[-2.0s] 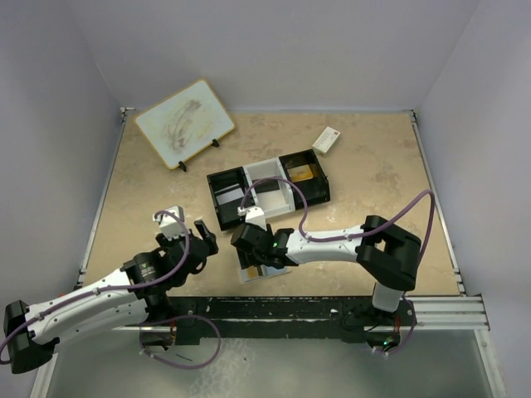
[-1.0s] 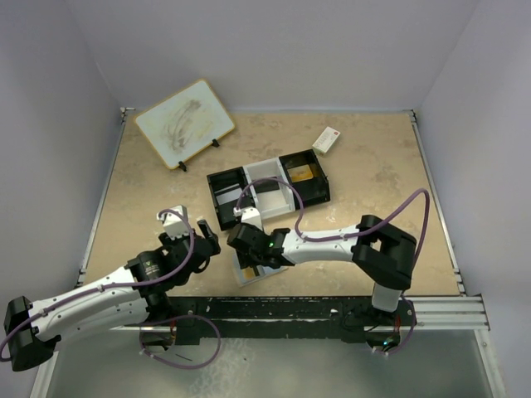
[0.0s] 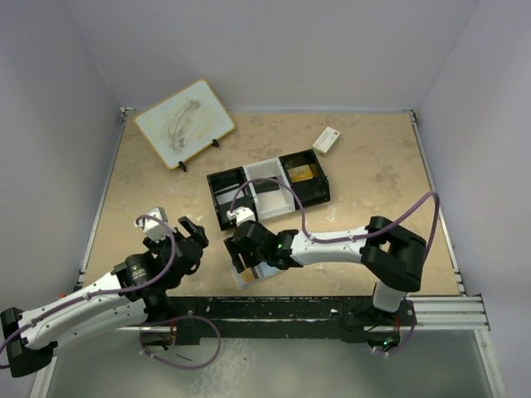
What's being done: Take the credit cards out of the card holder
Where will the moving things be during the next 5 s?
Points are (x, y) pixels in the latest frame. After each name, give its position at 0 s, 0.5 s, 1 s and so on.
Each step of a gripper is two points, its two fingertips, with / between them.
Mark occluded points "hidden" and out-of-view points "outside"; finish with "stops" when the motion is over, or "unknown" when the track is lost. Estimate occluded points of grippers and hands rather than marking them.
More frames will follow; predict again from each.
blue and beige card holder: (257, 265) (260, 263) (262, 262) stops
gold card with black stripe: (247, 269) (250, 265) (254, 262) stops
robot's left gripper: (179, 239)/(202, 228) (181, 240)/(205, 229) (188, 239)/(211, 230) (216, 239)/(237, 235) (240, 253)/(253, 252) (249, 254)/(256, 252) (252, 254)/(258, 253) (247, 257)/(255, 255) (241, 261)/(251, 259) (246, 272)/(254, 272) (251, 269)/(255, 268)
robot's right gripper: (234, 262)/(251, 251) (231, 262)/(247, 252) (235, 260)/(248, 254) (249, 250)/(263, 249) stops

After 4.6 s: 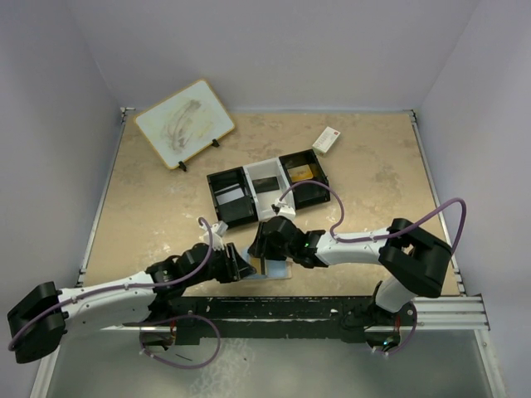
robot's left gripper: (248, 271)/(255, 270) (253, 266)/(256, 265) (253, 266)/(255, 265) (252, 264)/(256, 263) (251, 262)/(256, 261) (249, 260)/(251, 260) (248, 260)/(253, 259) (247, 260)/(250, 260) stops
robot's right gripper: (251, 250)/(264, 251) (250, 250)/(263, 251) (249, 245)/(266, 247) (266, 255)/(274, 256) (262, 253)/(269, 255) (262, 254)/(269, 255) (263, 254)/(268, 256) (262, 255)/(267, 256) stops

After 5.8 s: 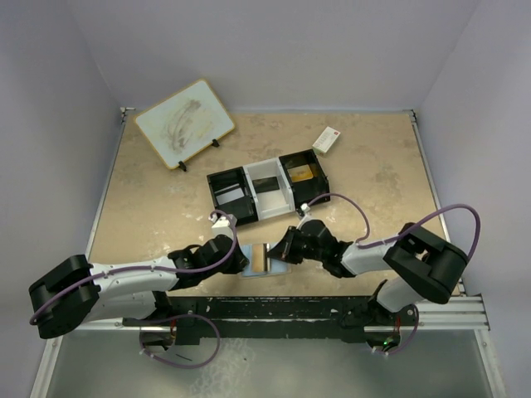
gold card with black stripe: (260, 258) (260, 257) (260, 257) (265, 257) (267, 256) (267, 256) (274, 252) (282, 244) (295, 222) (306, 199) (310, 184)
robot's left gripper: (247, 260)/(248, 260) (247, 260)/(248, 260) (248, 259)/(253, 259) (250, 255)/(256, 255) (252, 254)/(256, 255) (252, 254)/(256, 255) (251, 254)/(255, 255) (245, 255)/(252, 256) (238, 252)/(256, 254) (224, 233)/(247, 236) (187, 212)/(213, 210)
robot's right gripper: (267, 254)/(267, 254) (269, 254)/(269, 254) (267, 254)/(268, 254) (271, 252)/(271, 252) (273, 253)/(275, 254) (271, 254)/(271, 254) (277, 252)/(277, 252) (288, 241)/(288, 241) (300, 223)/(300, 223) (324, 190)/(324, 190) (316, 179)/(316, 179)

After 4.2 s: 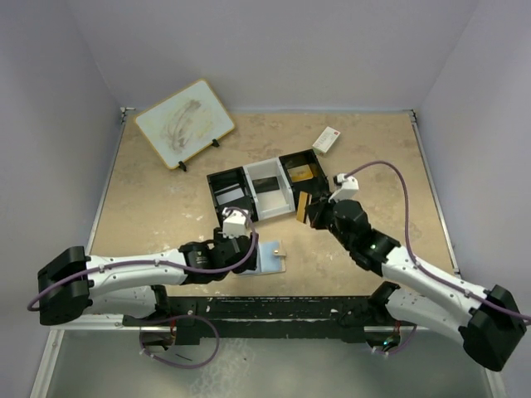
gold card with black stripe: (304, 207) (308, 192) (310, 180) (305, 183) (300, 185) (296, 187) hidden hidden hidden hidden hidden
robot's left gripper: (234, 249)/(255, 253) (211, 221)/(235, 221) (178, 210)/(205, 206) (164, 207)/(192, 201) stops
robot's right gripper: (307, 206)/(307, 206) (324, 182)/(324, 182) (312, 178)/(312, 178) (304, 184)/(304, 184) (297, 186)/(297, 186) (304, 177)/(304, 177) (306, 177)/(306, 177) (302, 179)/(302, 179) (300, 177)/(300, 177) (300, 176)/(300, 176) (299, 187)/(300, 179)

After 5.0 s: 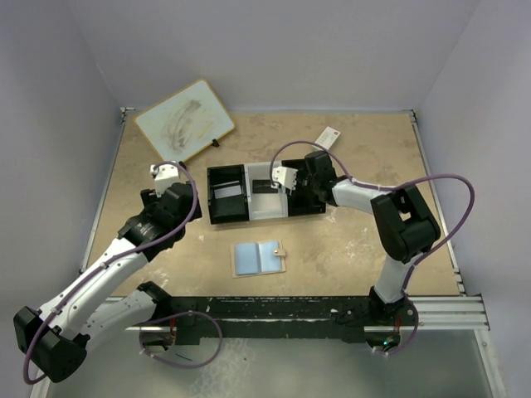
blue and beige card holder: (258, 258) (258, 258) (258, 258) (258, 258) (257, 258) (254, 260) (254, 259) (250, 259) (246, 259) stops
robot's left gripper: (162, 208)/(190, 202) (162, 208)/(190, 202) (155, 208)/(184, 200) (148, 208)/(177, 198) (148, 208)/(177, 198) (148, 208)/(177, 198) (152, 208)/(180, 199) (168, 211)/(195, 205) (153, 209)/(181, 199) stops
robot's right gripper: (299, 187)/(300, 179) (300, 152)/(308, 145) (266, 191)/(281, 189) (243, 249)/(259, 245) (235, 256)/(255, 251) (241, 256)/(252, 254) (250, 253)/(251, 253) (239, 247)/(252, 247) (224, 252)/(244, 247) (225, 261)/(243, 248) (224, 259)/(238, 249)

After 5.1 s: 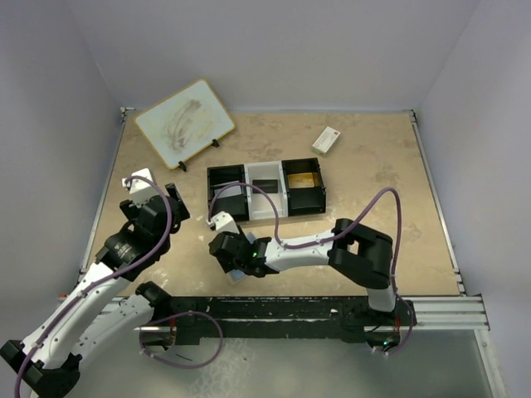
blue and beige card holder: (243, 258) (243, 258) (243, 258) (243, 258) (242, 258) (242, 259) (245, 260) (246, 260) (248, 261) (253, 259) (261, 255)
robot's left gripper: (150, 210)/(177, 200) (150, 211)/(178, 201) (151, 211)/(179, 201) (152, 211)/(179, 201) (151, 211)/(179, 201) (166, 211)/(192, 203) (223, 251)/(238, 246) (233, 258)/(246, 255) (236, 256)/(249, 252) (239, 255)/(251, 252) (247, 251)/(259, 248)
robot's right gripper: (225, 259)/(238, 250) (227, 254)/(239, 248) (226, 255)/(239, 248) (222, 255)/(237, 247) (226, 255)/(236, 249) (233, 249)/(237, 248) (238, 248)/(242, 248) (239, 247)/(243, 248) (237, 247)/(243, 247) (238, 245)/(249, 246) (251, 239)/(267, 240)

